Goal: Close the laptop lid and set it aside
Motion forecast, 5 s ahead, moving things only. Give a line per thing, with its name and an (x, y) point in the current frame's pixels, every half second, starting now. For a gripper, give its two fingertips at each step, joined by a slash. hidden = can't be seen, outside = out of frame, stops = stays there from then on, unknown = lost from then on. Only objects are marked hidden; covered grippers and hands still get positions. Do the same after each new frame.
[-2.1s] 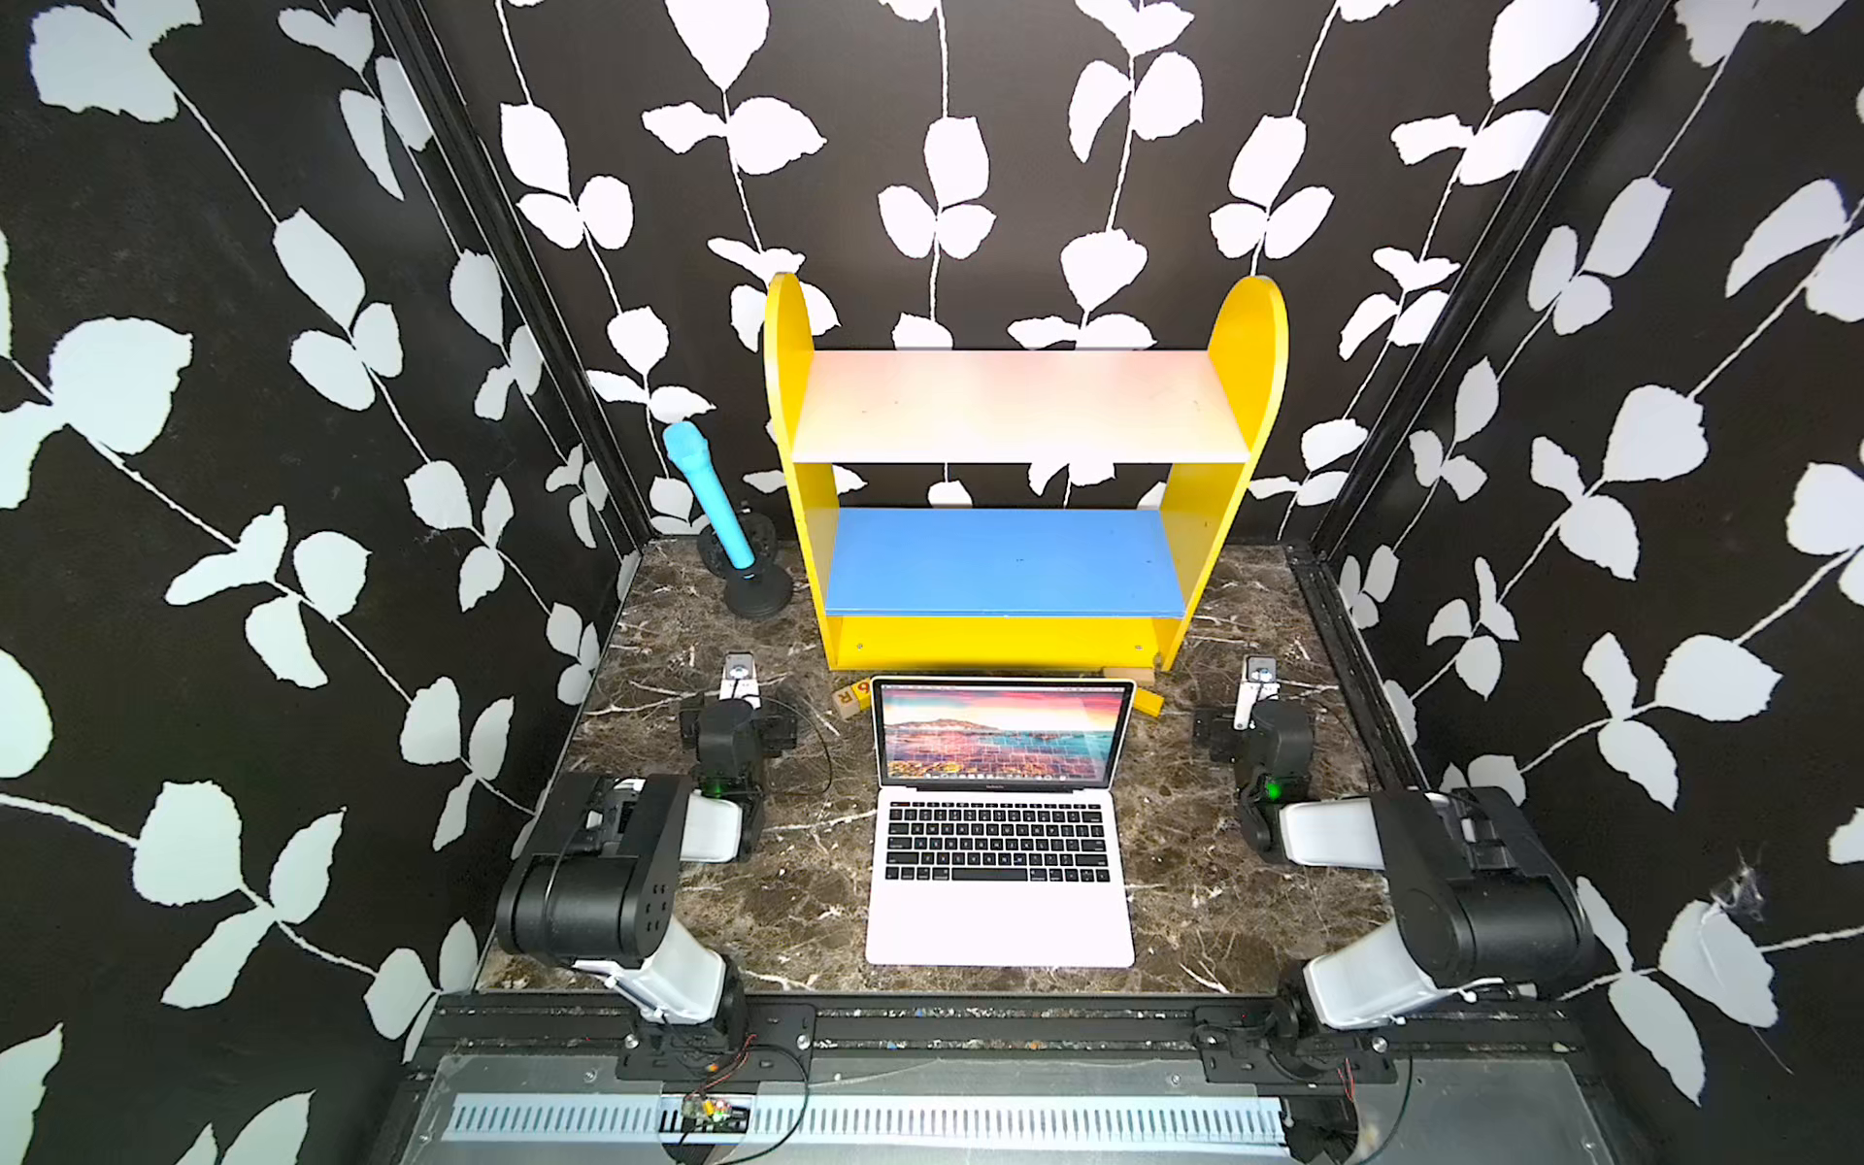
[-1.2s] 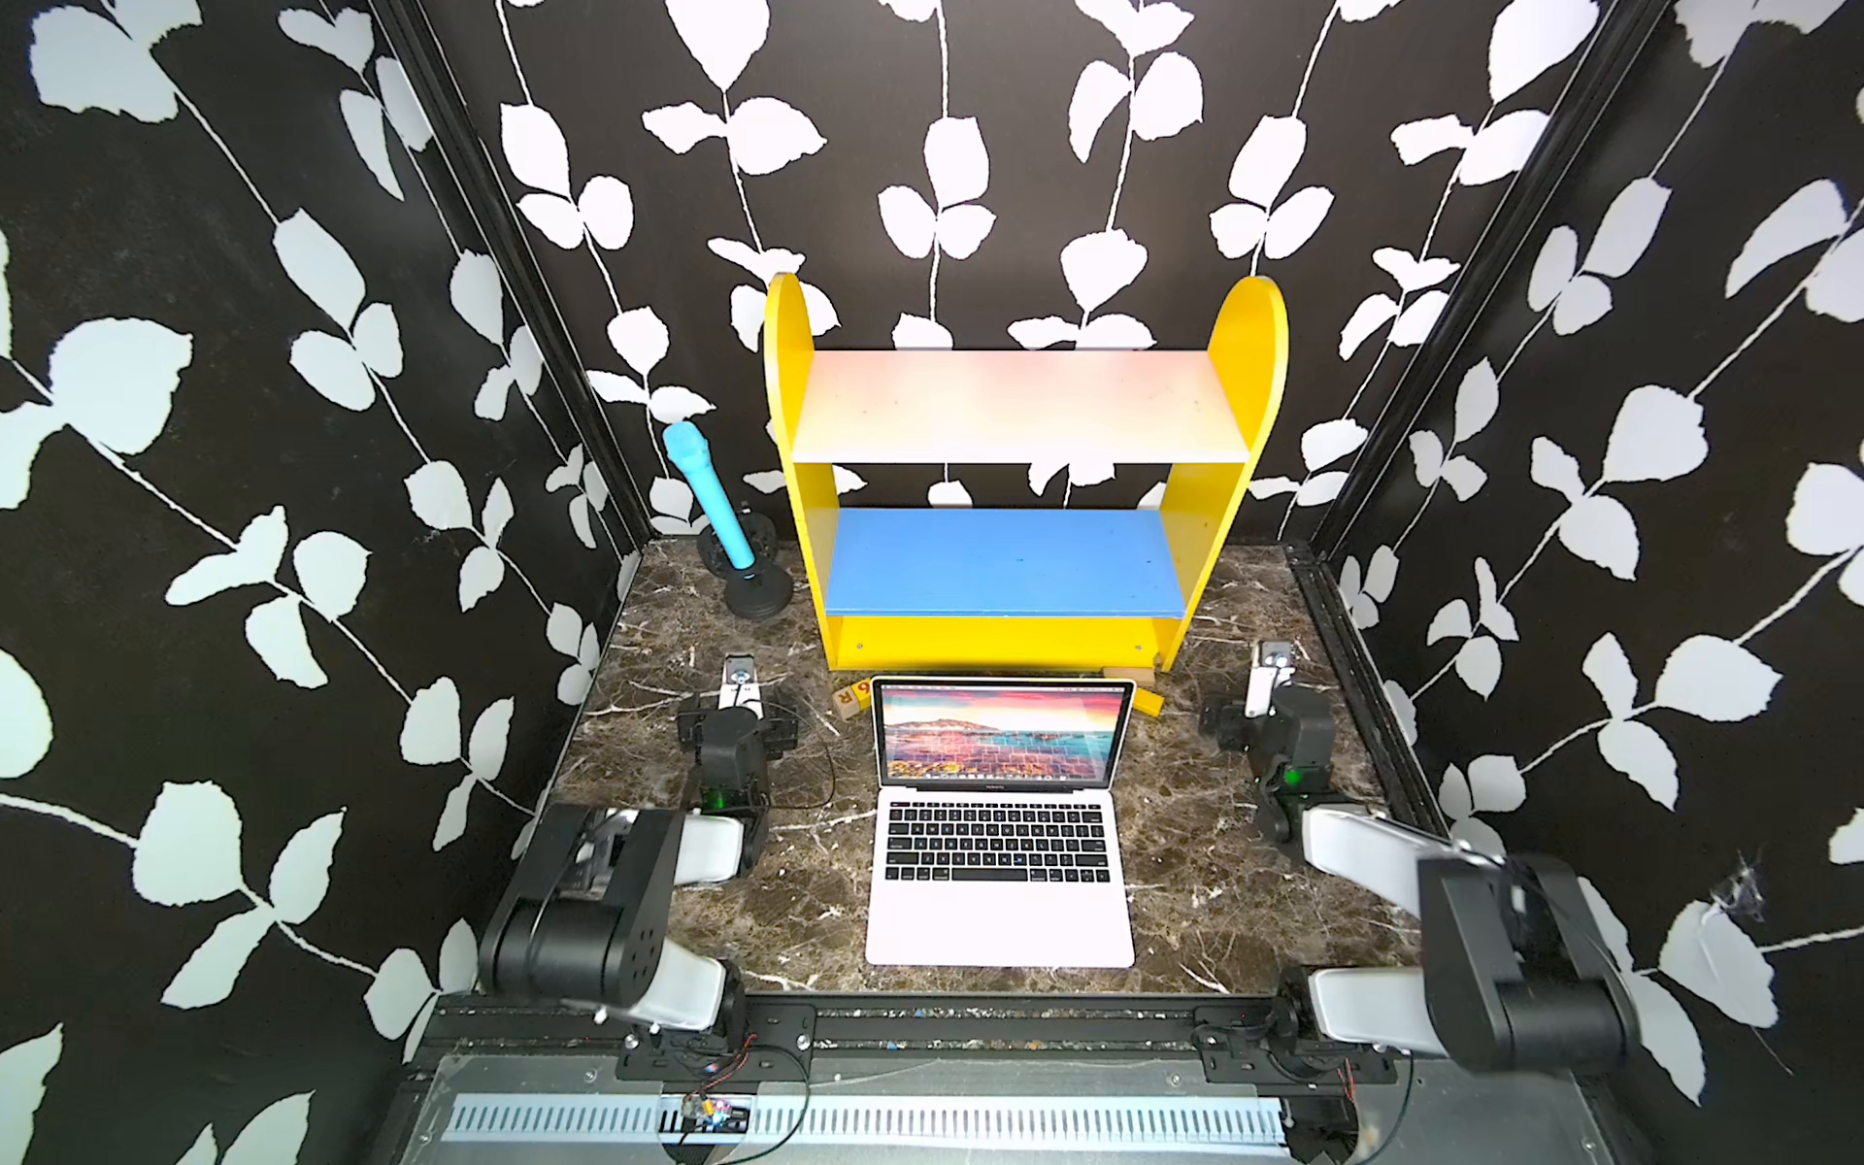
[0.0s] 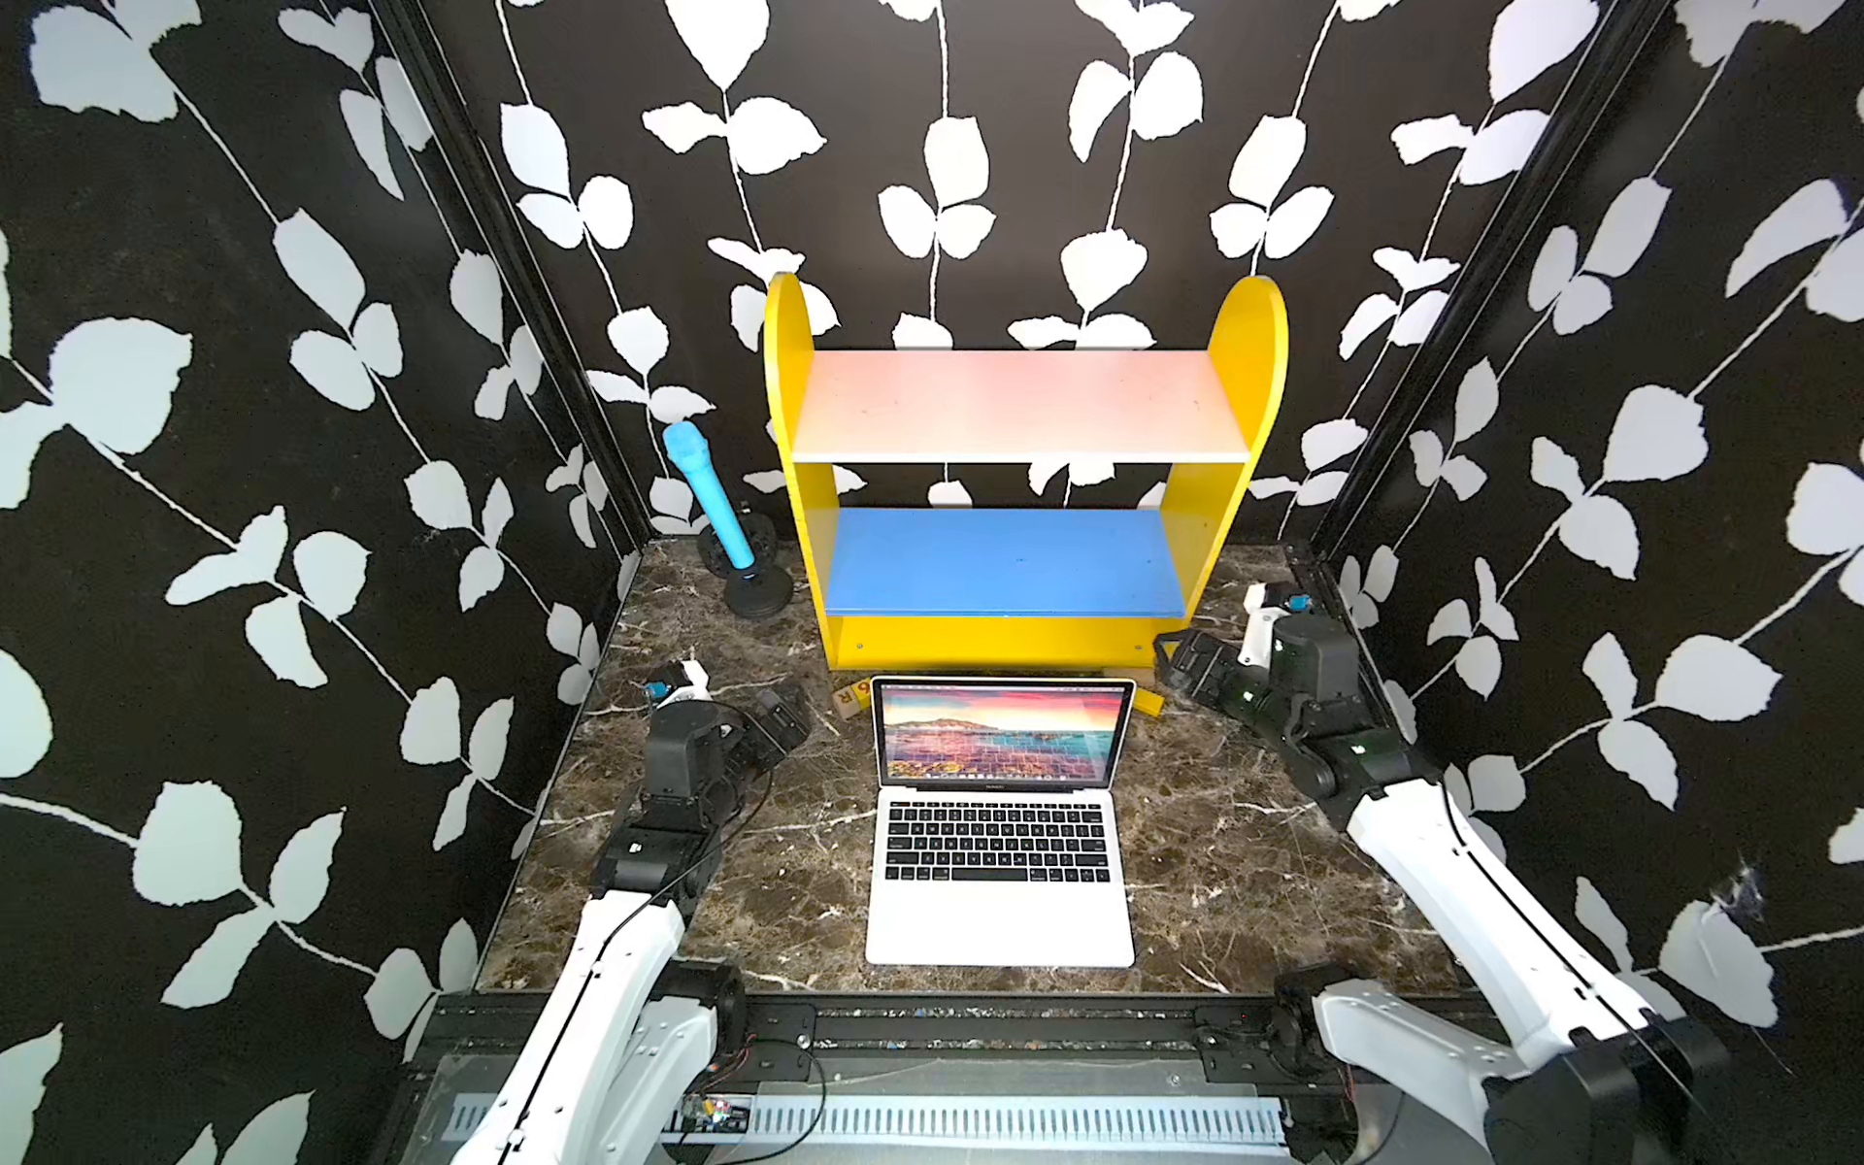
robot's right gripper: (1158, 640)/(1213, 664) (1086, 622)/(1134, 633) (1034, 622)/(1067, 628) (1001, 621)/(1014, 624) (988, 639)/(990, 640) (981, 646)/(982, 646) (978, 652)/(980, 652) (980, 660)/(981, 660) (980, 669)/(982, 669) (978, 683)/(980, 683) (976, 709)/(978, 709)

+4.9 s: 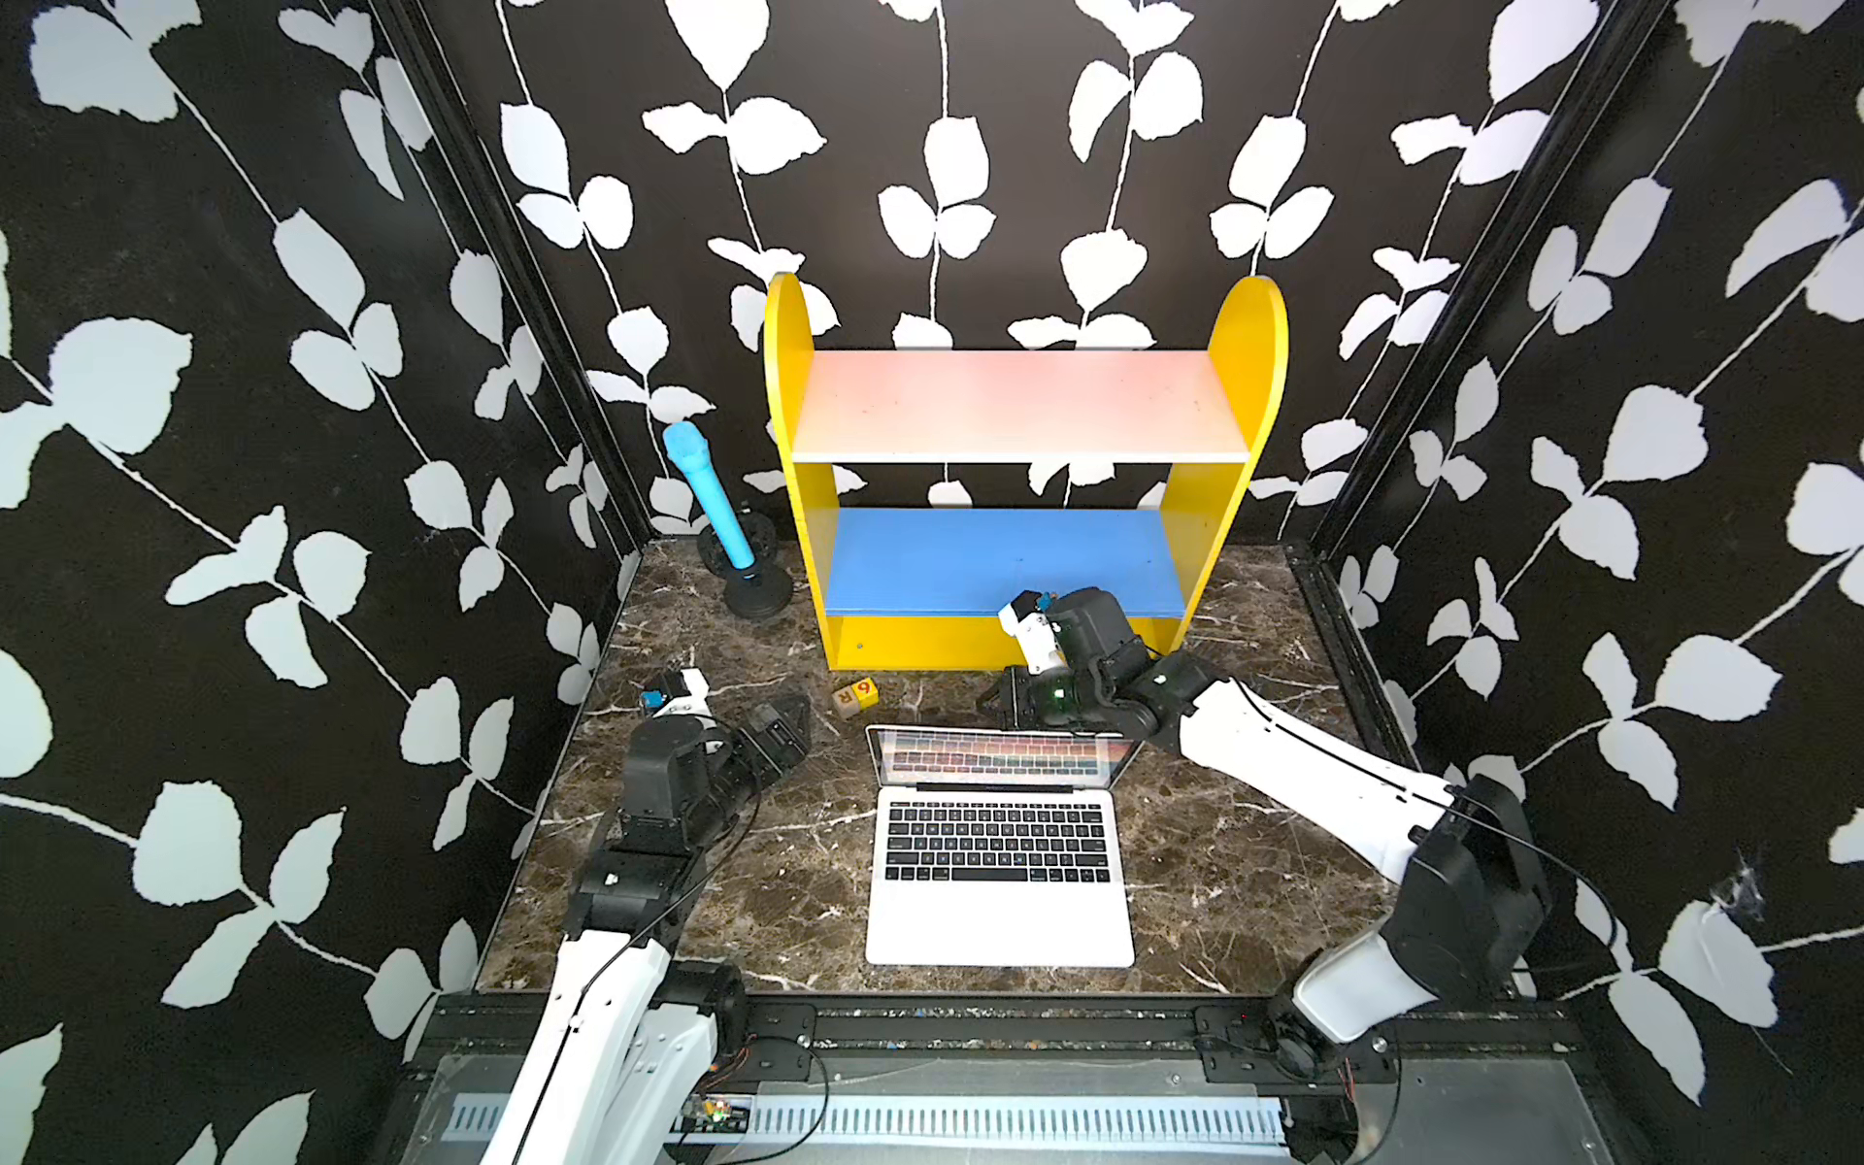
robot's right gripper: (977, 706)/(979, 706) (975, 726)/(977, 726) (978, 742)/(980, 742) (977, 763)/(979, 763) (972, 776)/(974, 776) (965, 796)/(967, 796) (959, 808)/(961, 807) (955, 826)/(957, 825) (959, 846)/(961, 845) (964, 861)/(966, 860) (965, 871)/(967, 870)

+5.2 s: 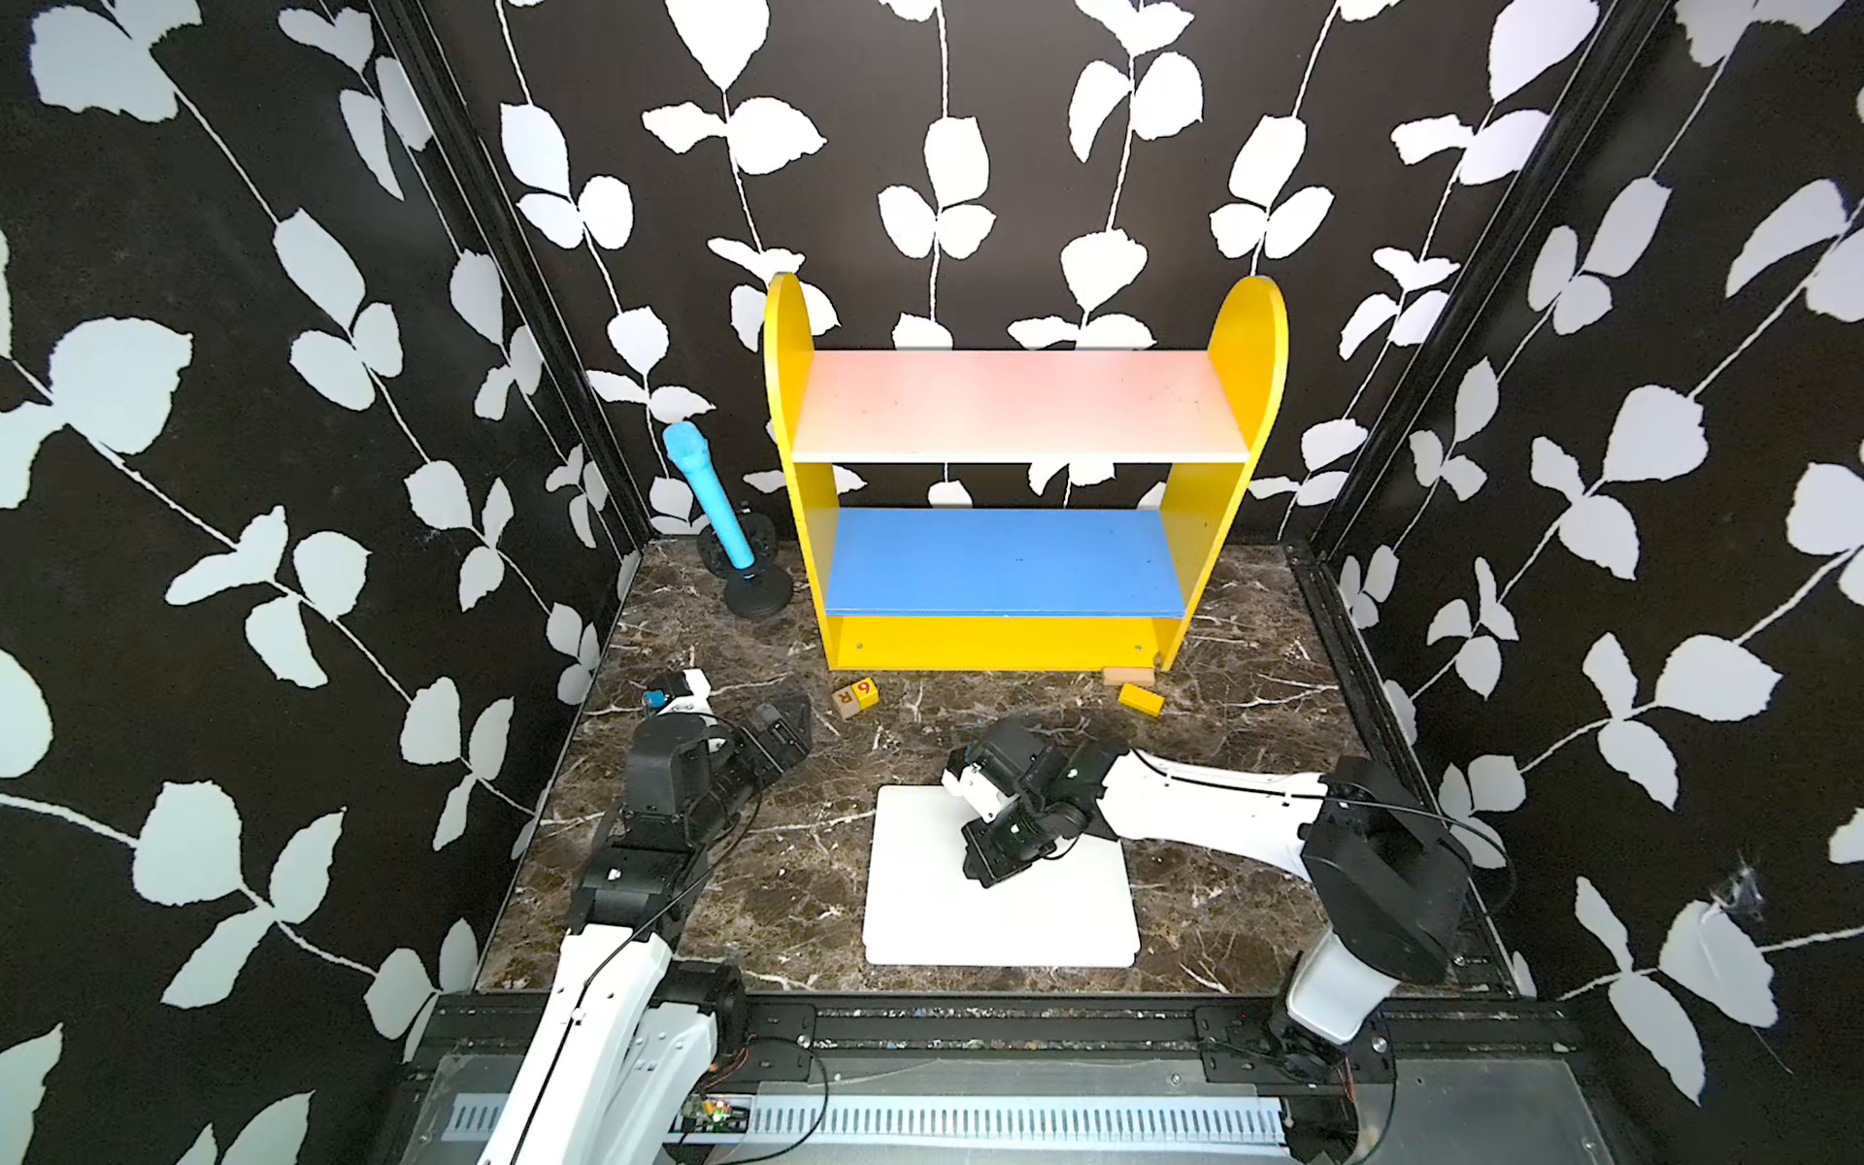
robot's left gripper: (753, 741)/(806, 703) (753, 741)/(806, 703) (752, 741)/(806, 703) (752, 741)/(805, 702) (758, 746)/(811, 710) (776, 783)/(828, 746) (806, 811)/(864, 781) (818, 853)/(879, 827) (819, 880)/(883, 857) (832, 907)/(896, 893) (852, 923)/(908, 915)
robot's right gripper: (967, 874)/(969, 873) (971, 879)/(973, 878) (973, 881)/(975, 880) (980, 879)/(982, 878) (1005, 860)/(1009, 859) (1049, 847)/(1077, 837) (1082, 861)/(1143, 849) (1114, 882)/(1176, 883) (1119, 914)/(1176, 923) (1112, 912)/(1165, 923) (1103, 906)/(1154, 917)

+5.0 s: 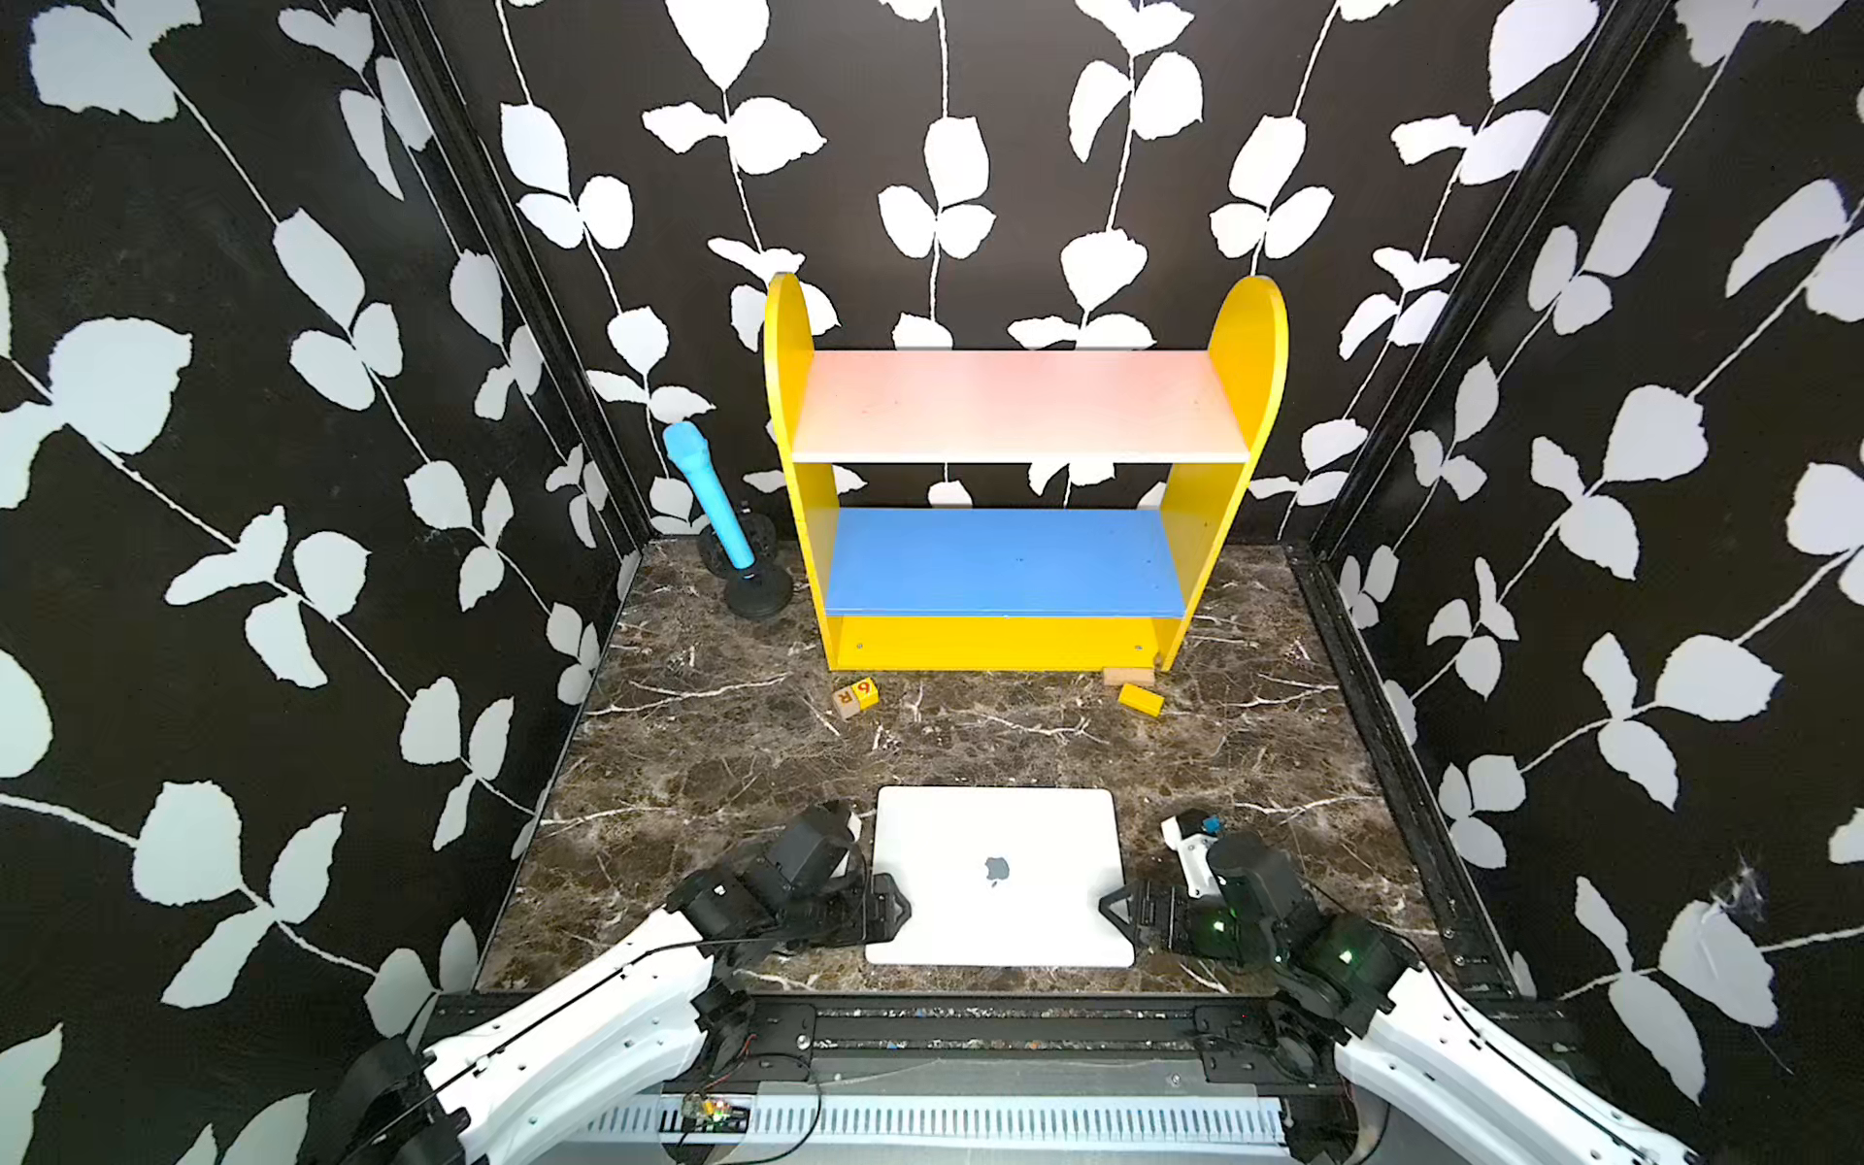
silver laptop: (999, 877) (999, 876) (1002, 874) (1004, 869) (1002, 865) (999, 862) (1003, 852) (1008, 840) (1010, 831) (1002, 813) (992, 789)
robot's left gripper: (852, 923)/(908, 915) (870, 917)/(920, 911) (876, 916)/(921, 909) (880, 912)/(919, 904) (887, 906)/(918, 896) (893, 906)/(920, 896) (902, 902)/(921, 894) (927, 860)/(936, 855) (931, 847)/(935, 844) (919, 830)/(922, 827) (915, 820)/(918, 817)
robot's right gripper: (1103, 906)/(1154, 917) (1095, 898)/(1141, 909) (1090, 892)/(1130, 904) (1096, 887)/(1130, 901) (1099, 884)/(1128, 900) (1097, 881)/(1122, 898) (1100, 878)/(1125, 895) (1094, 882)/(1121, 901) (1092, 875)/(1121, 900) (1092, 860)/(1119, 886) (1096, 851)/(1119, 876)

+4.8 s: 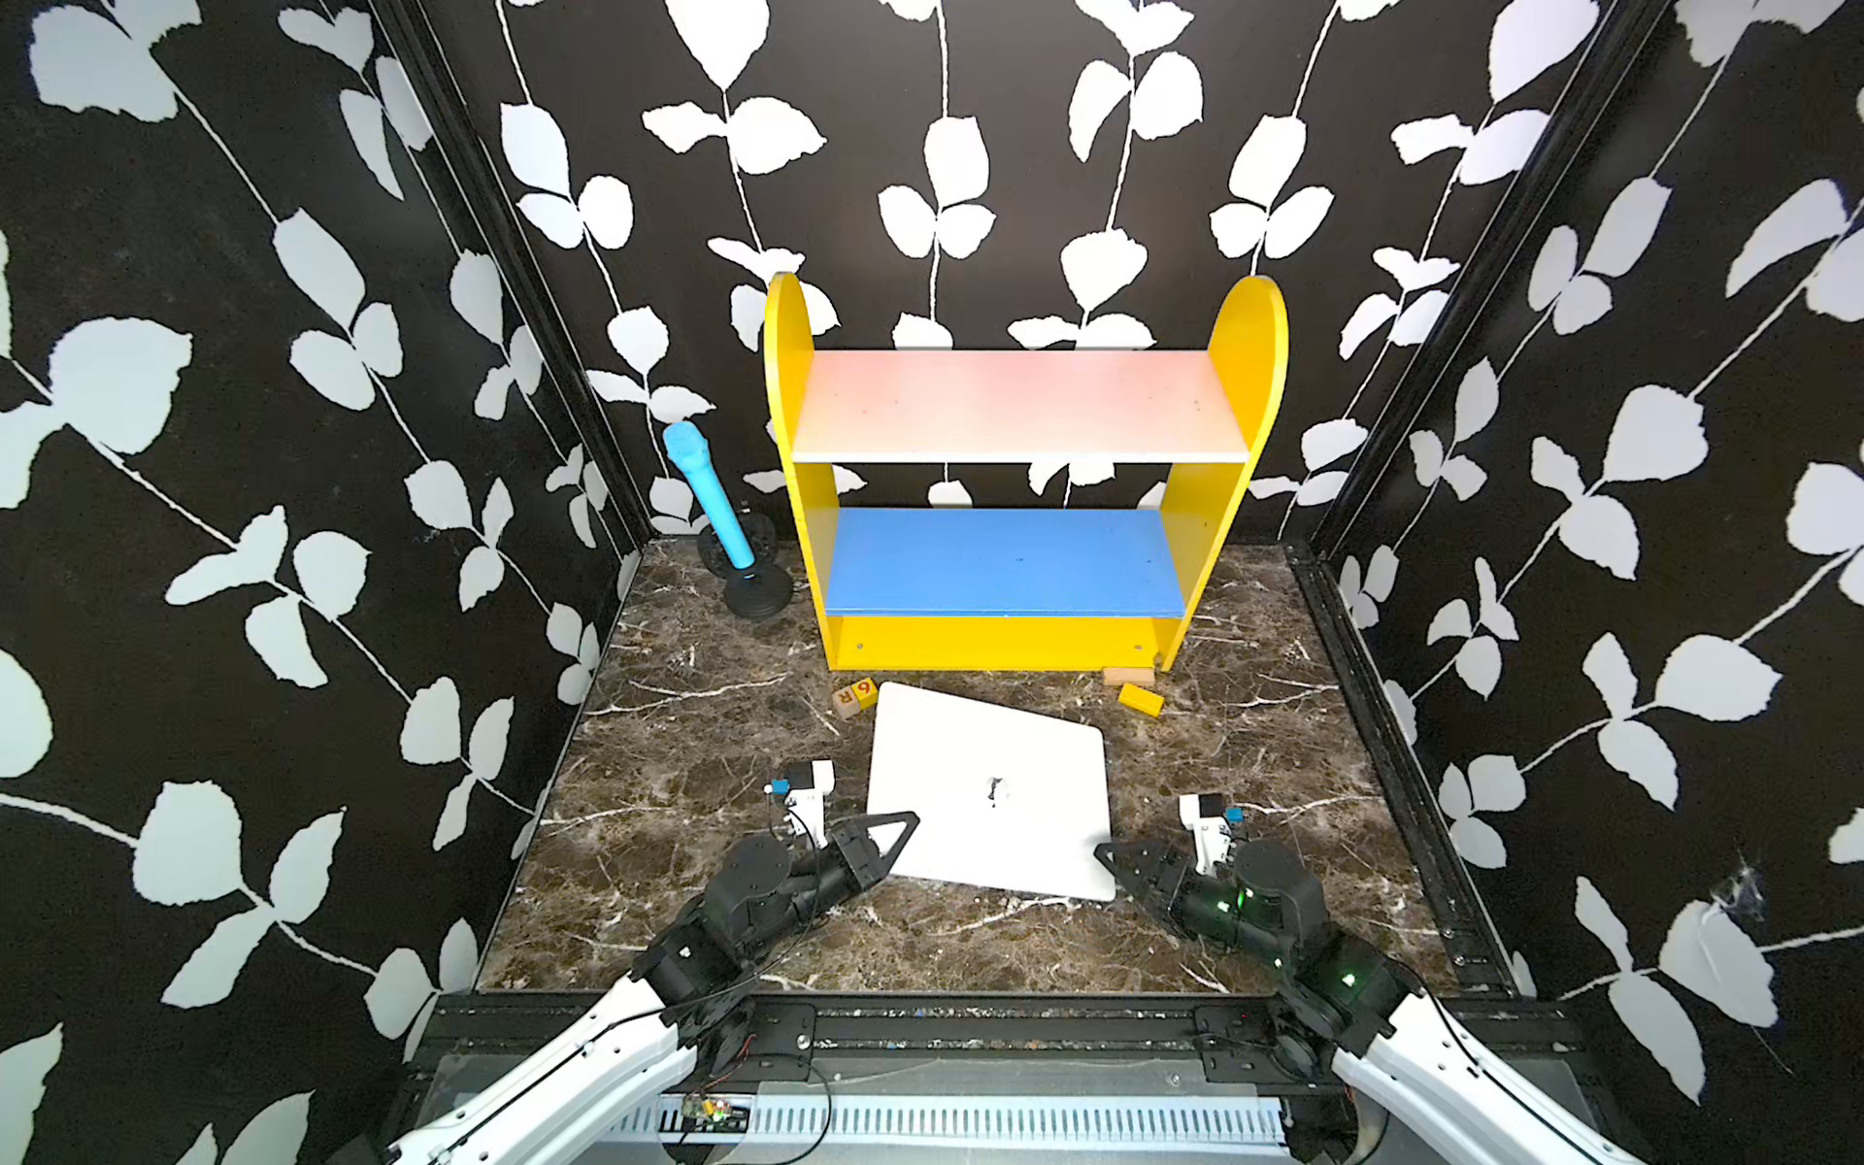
silver laptop: (990, 792) (996, 783) (990, 767) (984, 751) (990, 735) (988, 698) (1000, 643) (1009, 582) (1013, 538) (1013, 512) (1011, 481)
robot's left gripper: (913, 821)/(917, 818) (920, 811)/(924, 808) (912, 798)/(915, 795) (901, 786)/(903, 781) (904, 771)/(906, 766) (900, 736)/(902, 730) (905, 677)/(906, 670) (907, 614)/(908, 607) (907, 576)/(908, 569) (906, 542)/(907, 534) (909, 517)/(911, 505)
robot's right gripper: (1098, 851)/(1122, 877) (1087, 856)/(1113, 884) (1085, 836)/(1096, 850) (1094, 811)/(1100, 821) (1103, 790)/(1108, 800) (1106, 747)/(1110, 755) (1120, 696)/(1122, 704) (1133, 640)/(1134, 648) (1140, 606)/(1141, 613) (1135, 570)/(1138, 579) (1130, 535)/(1133, 545)

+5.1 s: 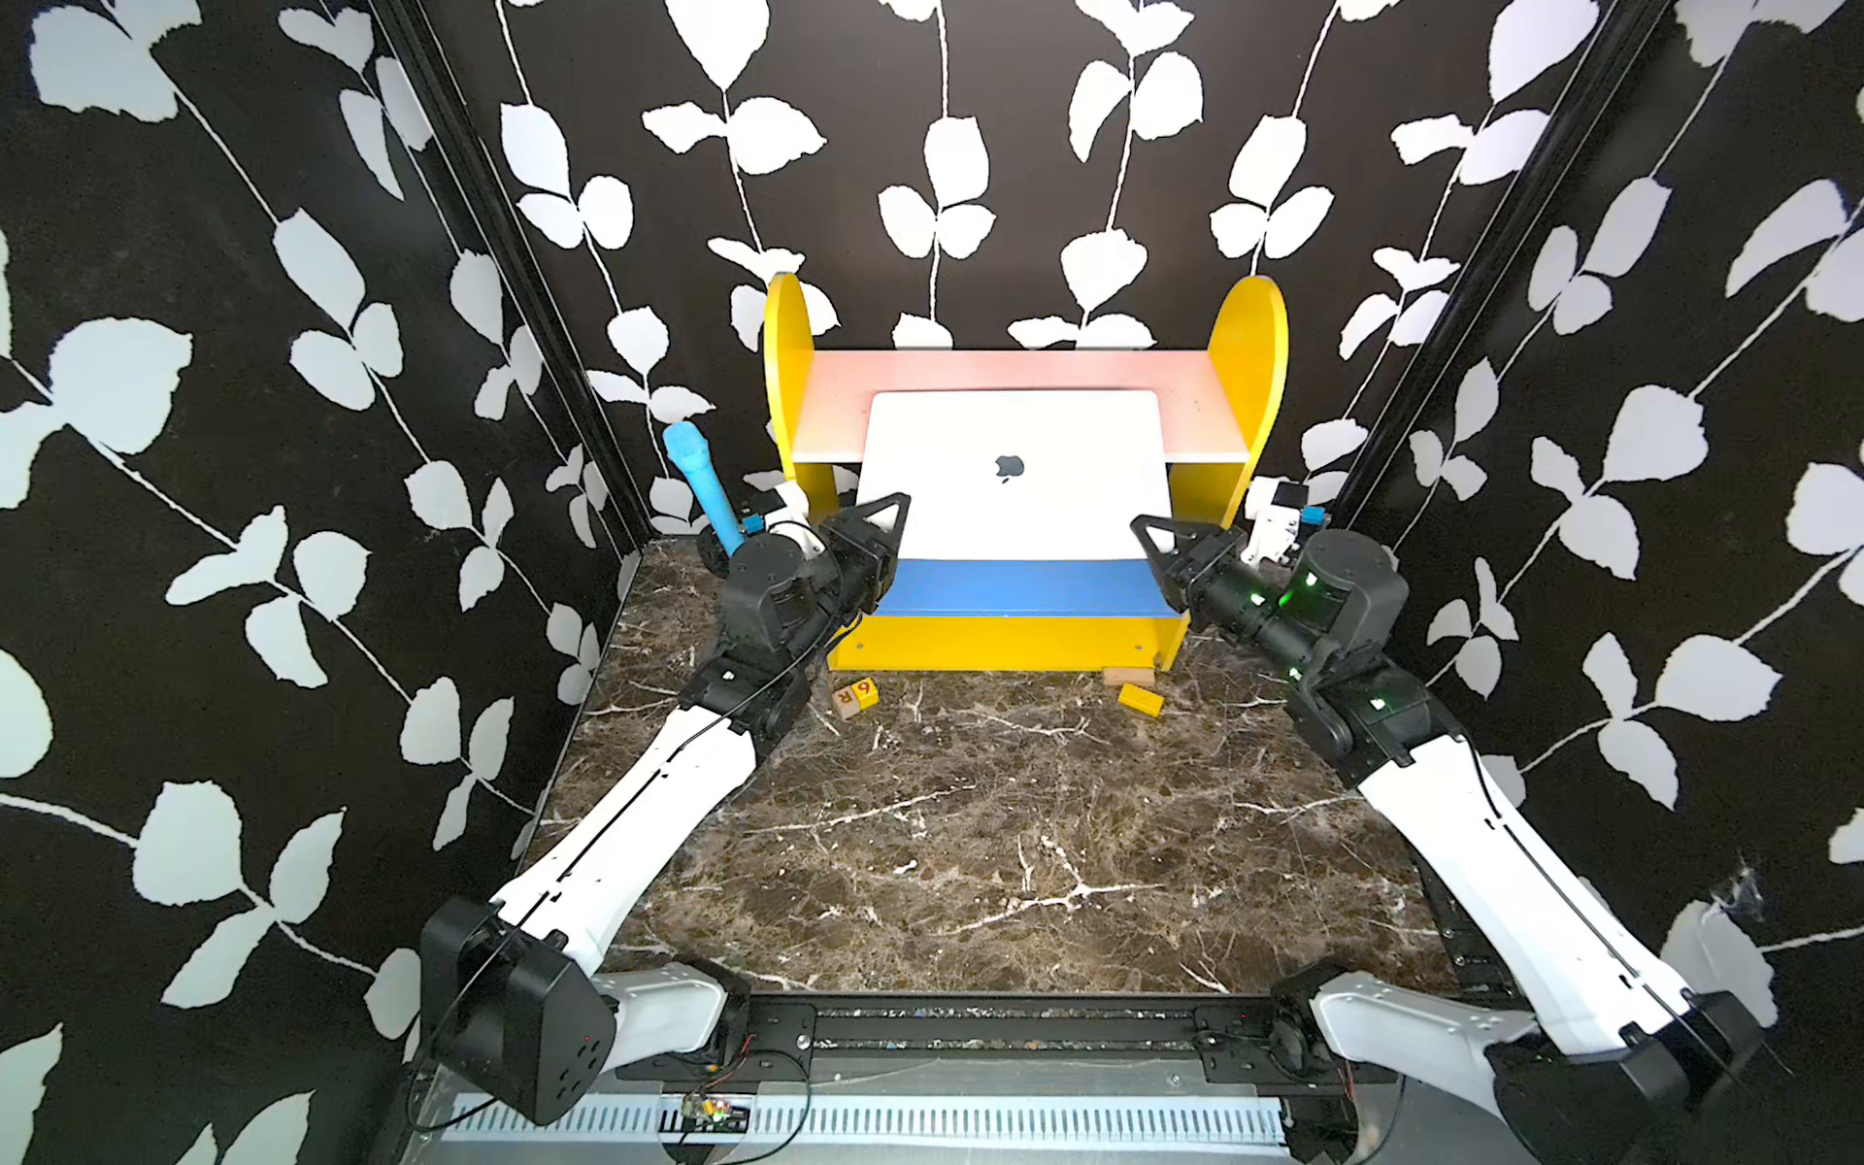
silver laptop: (1011, 475) (1009, 452) (1012, 441) (1013, 437) stops
robot's left gripper: (908, 516)/(911, 500) (904, 507)/(910, 484) (917, 490)/(927, 458) (918, 485)/(928, 453) (913, 478)/(923, 438) (897, 465)/(907, 411) (895, 456)/(908, 394) (890, 445)/(903, 382) (888, 450)/(902, 385) (866, 483)/(880, 419) (840, 492)/(863, 443)
robot's right gripper: (1129, 524)/(1132, 533) (1120, 499)/(1122, 507) (1130, 484)/(1131, 493) (1128, 476)/(1129, 485) (1128, 478)/(1129, 488) (1135, 468)/(1136, 478) (1139, 458)/(1141, 475) (1146, 441)/(1157, 486) (1155, 439)/(1168, 486) (1179, 468)/(1194, 508) (1193, 507)/(1210, 528)

